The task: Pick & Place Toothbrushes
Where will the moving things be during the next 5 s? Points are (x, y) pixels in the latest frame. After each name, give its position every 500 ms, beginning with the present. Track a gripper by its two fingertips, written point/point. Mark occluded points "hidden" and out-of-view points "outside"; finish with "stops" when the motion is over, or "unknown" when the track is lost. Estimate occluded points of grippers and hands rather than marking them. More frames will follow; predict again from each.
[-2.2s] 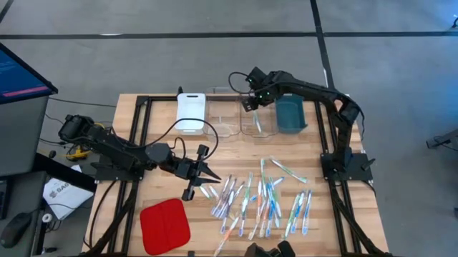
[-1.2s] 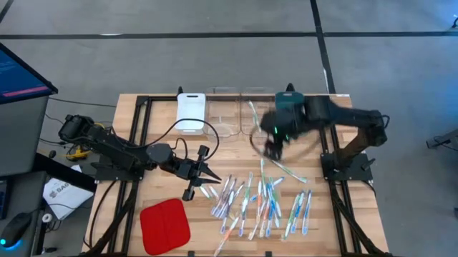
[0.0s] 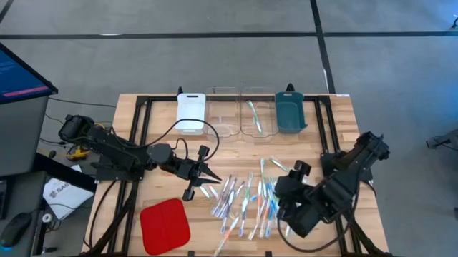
robot's right gripper: (274, 191)/(279, 178) (282, 186)/(287, 176) (282, 174)/(290, 171) (280, 182)/(287, 178) (288, 192)/(294, 190) (295, 189)/(295, 189) (294, 181)/(294, 181) (286, 174)/(286, 174) (285, 170)/(285, 170) (289, 180)/(289, 180) (291, 177)/(291, 177)

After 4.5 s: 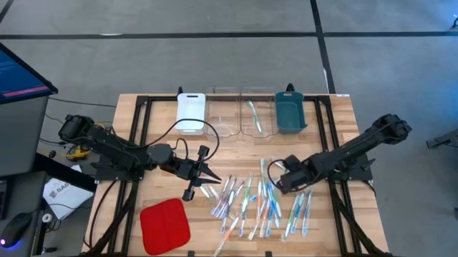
robot's right gripper: (289, 180)/(289, 180) (291, 177)/(291, 177) (290, 177)/(290, 176) (292, 187)/(292, 187) (288, 178)/(288, 178) (290, 182)/(290, 182) (300, 185)/(300, 185) (302, 185)/(302, 185) (305, 180)/(305, 180) (300, 163)/(300, 163) (281, 162)/(281, 162)

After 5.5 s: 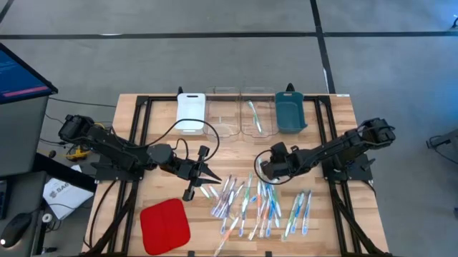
green and white toothbrush: (281, 163) (279, 163) (282, 163) (290, 175) (300, 179) (299, 180) (298, 180) hidden hidden (287, 163) (278, 163)
robot's right gripper: (271, 155)/(271, 155) (268, 158)/(268, 158) (272, 171)/(272, 171) (284, 178)/(284, 178) (292, 185)/(292, 185) (312, 185)/(312, 185) (313, 180)/(313, 180) (312, 175)/(312, 175) (306, 165)/(306, 165) (297, 161)/(297, 161) (286, 158)/(286, 158)

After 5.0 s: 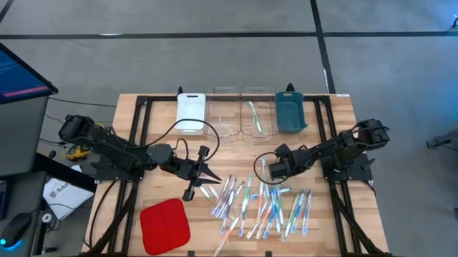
green and white toothbrush: (278, 163) (278, 163) (277, 163) hidden hidden hidden (272, 161) (256, 141) (260, 98) (262, 104) (262, 108)
robot's right gripper: (286, 158)/(286, 158) (280, 169)/(280, 169) (279, 176)/(284, 174) (278, 171)/(287, 167) (276, 173)/(284, 170) (278, 171)/(278, 171) (273, 168)/(274, 167) (259, 140)/(260, 139) (264, 103)/(265, 102) (264, 109)/(265, 109) (263, 111)/(265, 110)

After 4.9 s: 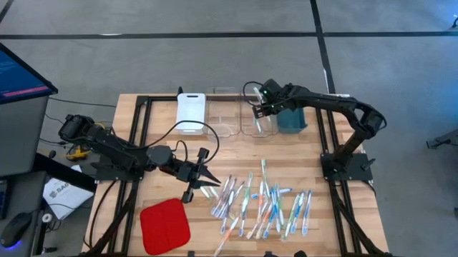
green and white toothbrush: (263, 106) (261, 116) stops
robot's left gripper: (220, 185)/(220, 187) (220, 185)/(220, 187) (221, 185)/(220, 187) (228, 181)/(227, 183) (233, 188)/(232, 190) (216, 201)/(216, 201) (219, 210)/(219, 210) (230, 187)/(230, 187) (197, 165)/(197, 165) (181, 160)/(181, 161) (188, 162)/(188, 163)
robot's right gripper: (263, 111)/(265, 110) (259, 110)/(265, 108) (249, 114)/(254, 110) (247, 156)/(251, 148) (257, 155)/(261, 147) (261, 167)/(261, 157) (259, 171)/(259, 161) (257, 173)/(257, 163) (252, 172)/(253, 163) (271, 196)/(275, 193) (301, 229)/(304, 228)

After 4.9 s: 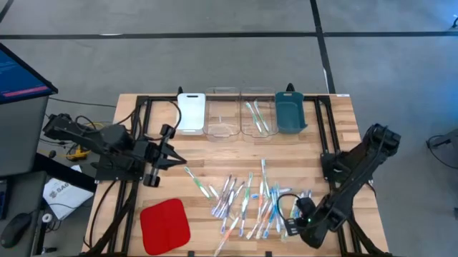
blue and white toothbrush: (306, 213) (306, 213) hidden hidden hidden (309, 211) (313, 190) (304, 139) (301, 105) (291, 106) (292, 108)
robot's left gripper: (187, 162)/(187, 162) (188, 162)/(188, 163) (188, 162)/(188, 162) (185, 167)/(185, 168) (185, 167)/(185, 168) (185, 167)/(185, 168) (185, 167)/(185, 168) (186, 168)/(186, 168) (186, 168)/(186, 168) (187, 171)/(187, 171) (180, 183)/(180, 183)
robot's right gripper: (298, 230)/(301, 230) (311, 216)/(316, 216) (306, 213)/(317, 212) (304, 214)/(315, 212) (305, 213)/(310, 213) (310, 213)/(310, 213) (315, 184)/(316, 184) (308, 138)/(308, 138) (299, 103)/(299, 103) (287, 105)/(287, 105) (291, 108)/(291, 108)

